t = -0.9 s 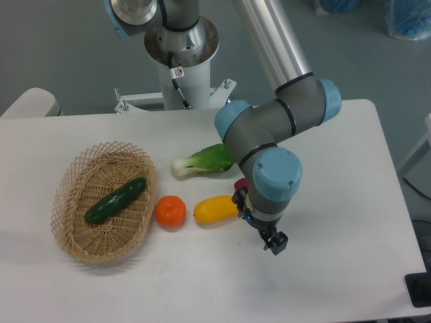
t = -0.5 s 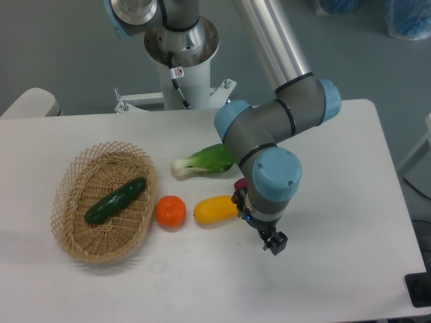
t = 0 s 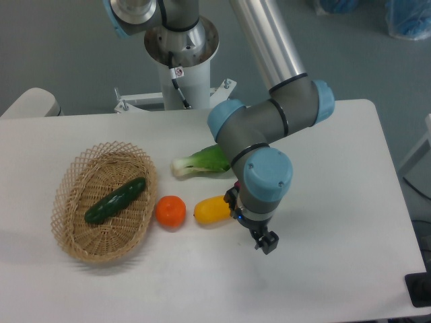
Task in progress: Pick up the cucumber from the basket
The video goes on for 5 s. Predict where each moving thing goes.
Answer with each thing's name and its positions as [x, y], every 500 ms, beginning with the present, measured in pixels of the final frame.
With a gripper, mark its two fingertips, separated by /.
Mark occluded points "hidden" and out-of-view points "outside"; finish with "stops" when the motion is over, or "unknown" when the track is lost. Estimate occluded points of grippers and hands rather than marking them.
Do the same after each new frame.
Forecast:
dark green cucumber: [115, 201] [115, 201] [115, 201] [115, 201] [115, 201] [118, 202] [122, 207] [127, 215] [164, 224] [221, 231] [251, 235]
gripper: [260, 244]/[236, 214] [223, 243]/[199, 213] [168, 217]/[144, 189] [133, 216]/[110, 189] [128, 213]/[105, 188] [120, 214]/[105, 201] [118, 212]/[113, 208] [126, 221]/[119, 217] [165, 231]/[158, 227] [222, 238]/[216, 233] [254, 244]/[248, 239]

